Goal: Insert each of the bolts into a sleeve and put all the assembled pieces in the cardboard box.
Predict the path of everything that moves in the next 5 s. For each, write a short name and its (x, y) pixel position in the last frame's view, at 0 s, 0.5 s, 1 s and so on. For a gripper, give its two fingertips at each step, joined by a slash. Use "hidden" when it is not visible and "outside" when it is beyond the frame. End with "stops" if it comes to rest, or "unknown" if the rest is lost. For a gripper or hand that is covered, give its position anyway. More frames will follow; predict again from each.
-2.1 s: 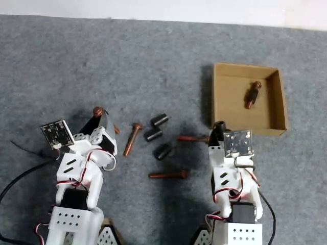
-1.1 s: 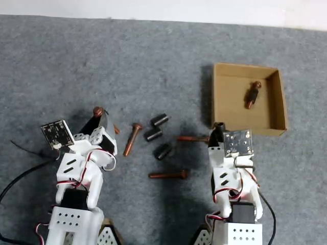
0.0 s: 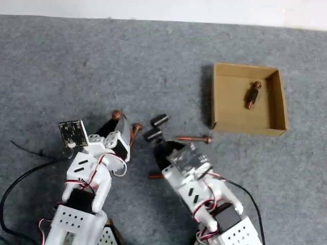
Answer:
copper bolt: (125, 125) (122, 125) (127, 112) (145, 120) (149, 122) (151, 131) (152, 127) (152, 125) (153, 130) (157, 138) (162, 147)
left gripper: (116, 118)/(123, 114) (113, 117)/(121, 114) (116, 106)/(123, 102) (135, 113)/(142, 109) (139, 115)/(146, 112) (143, 125)/(150, 122) (142, 121)/(150, 118) (142, 118)/(149, 115) (142, 124)/(150, 121) (147, 132)/(154, 129) (152, 141)/(160, 138)

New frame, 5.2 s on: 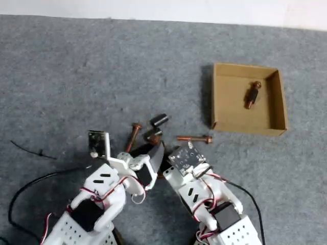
copper bolt: (164, 150) (169, 149) (171, 152) (190, 140) (203, 136) (213, 134) (219, 133) (222, 133) (228, 126) (246, 99) (240, 108)
black sleeve: (162, 148) (167, 146) (168, 148) (187, 136) (201, 132) (213, 130) (219, 130) (222, 130) (228, 123) (247, 95) hidden
left gripper: (155, 144)/(162, 141) (151, 145)/(170, 142) (125, 131)/(158, 123) (99, 116)/(131, 105) (94, 113)/(123, 100) (94, 113)/(119, 97) (85, 113)/(102, 102) (70, 112)/(75, 111) stops
right gripper: (157, 151)/(168, 144) (161, 149)/(171, 143) (162, 149)/(173, 143) (181, 136)/(192, 132) (195, 131)/(206, 128) (206, 129)/(218, 127) (213, 128)/(224, 126) (216, 128)/(227, 126) (223, 120)/(234, 119) (242, 94)/(253, 96) (237, 101)/(248, 105)

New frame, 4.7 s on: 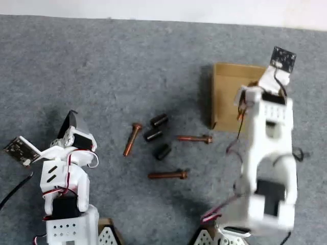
copper bolt: (245, 106) (237, 109) hidden (239, 110) stops
black sleeve: (159, 120) (159, 120) (159, 120) (159, 120) (159, 120) (159, 120) hidden hidden hidden hidden (168, 115)
right gripper: (242, 99)/(252, 103) (235, 102)/(245, 107) (231, 100)/(245, 107) (230, 95)/(247, 101) (176, 126)/(193, 125) (153, 128)/(171, 127) (152, 122)/(167, 124) (156, 116)/(165, 126) (158, 115)/(165, 126) (160, 116)/(166, 125) (162, 117)/(171, 119)

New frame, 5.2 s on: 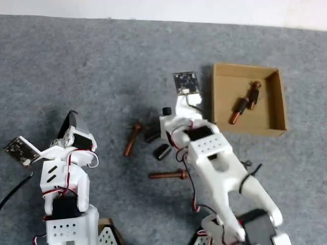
right gripper: (162, 117)/(173, 115) (176, 135)/(187, 133) (189, 152)/(200, 151) (195, 159)/(205, 158) (191, 161)/(201, 160) (189, 161)/(199, 159) (189, 159)/(200, 158) (189, 159)/(200, 158) (189, 160)/(200, 158) (189, 158)/(200, 157) (189, 156)/(200, 154)

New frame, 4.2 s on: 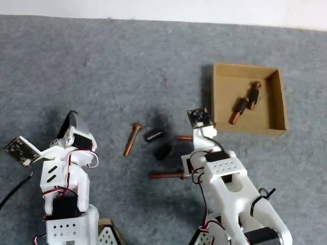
right gripper: (189, 160)/(200, 158) (189, 157)/(200, 156) (189, 155)/(200, 153) (189, 153)/(200, 151) (189, 153)/(200, 151) (190, 155)/(200, 154) (191, 156)/(201, 154) (191, 156)/(202, 154) (196, 155)/(207, 153) (197, 153)/(208, 152) (197, 146)/(208, 144)

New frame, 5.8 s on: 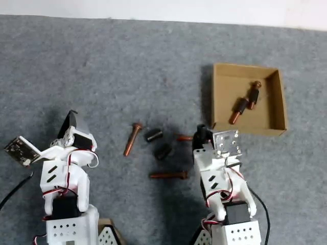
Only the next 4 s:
left gripper: (71, 113)/(75, 112) (71, 113)/(75, 112) (71, 113)/(75, 112) (71, 113)/(75, 112) (71, 113)/(75, 112) (71, 113)/(75, 112) (71, 113)/(75, 112) (71, 113)/(75, 112) (57, 119)/(61, 117)

